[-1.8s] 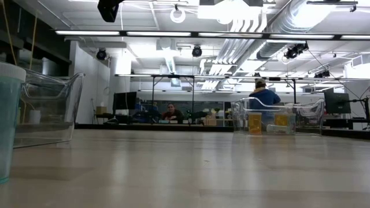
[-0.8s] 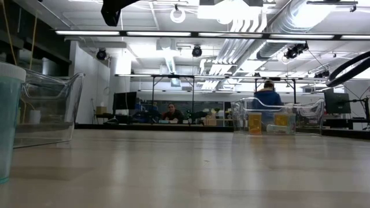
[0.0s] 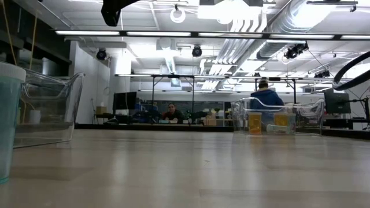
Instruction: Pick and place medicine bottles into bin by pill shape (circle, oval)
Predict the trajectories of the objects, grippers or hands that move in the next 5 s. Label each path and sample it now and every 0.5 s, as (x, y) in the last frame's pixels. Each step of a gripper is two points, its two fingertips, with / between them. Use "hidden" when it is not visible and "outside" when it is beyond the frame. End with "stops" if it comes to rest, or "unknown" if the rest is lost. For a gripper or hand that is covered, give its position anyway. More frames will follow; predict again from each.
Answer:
amber pill bottle: hidden (354, 43) (266, 23) (201, 8) (234, 44) (252, 87) (256, 106) (256, 118) (257, 123) stops
robot's right gripper: outside outside outside/(205, 13) outside/(195, 0) (225, 38)/(230, 44) (241, 80)/(249, 82) (248, 101)/(258, 103) (244, 105)/(256, 108) (230, 55)/(239, 64) outside/(228, 9) outside

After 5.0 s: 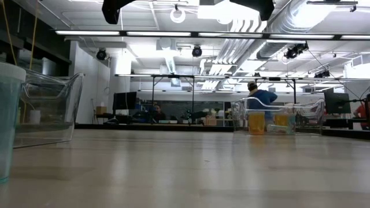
teal pill bottle with white cap: (2, 121) (2, 121) (2, 121) (2, 121) (2, 121) (2, 121) (2, 121) (32, 87) (76, 36) hidden hidden
robot's left gripper: outside outside (129, 19)/outside (128, 15)/outside (100, 71)/(44, 42) (99, 99)/(47, 89) (102, 96)/(76, 92) (92, 103)/(70, 99) outside outside outside
robot's right gripper: outside outside outside/(230, 2) (238, 1)/(235, 18) (239, 7)/(236, 22) (239, 7)/(236, 23) (239, 7)/(236, 23) (240, 9)/(237, 24) (239, 8)/(236, 24) outside/(231, 4) outside/(230, 2)

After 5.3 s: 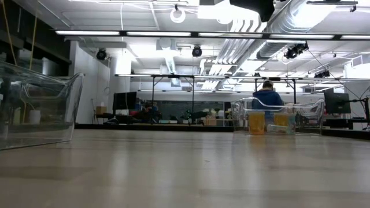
robot's left gripper: outside outside outside outside outside outside outside (94, 20)/(94, 20) (95, 23)/(95, 23) stops
robot's right gripper: outside/(230, 2) outside/(231, 9) outside/(231, 13) outside/(232, 14) outside/(232, 14) outside/(232, 16) outside/(231, 10) (240, 4)/(240, 6) (268, 27)/(268, 27) (280, 41)/(280, 41) (282, 80)/(282, 80)

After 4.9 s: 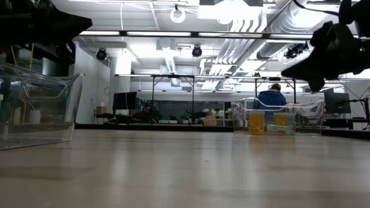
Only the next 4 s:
robot's left gripper: (95, 23)/(95, 23) (95, 23)/(95, 23) (95, 24)/(95, 23) (96, 41)/(96, 40) stops
robot's right gripper: (280, 74)/(280, 74) (282, 81)/(282, 81) (282, 79)/(282, 79) (286, 45)/(286, 45) (285, 52)/(285, 52) stops

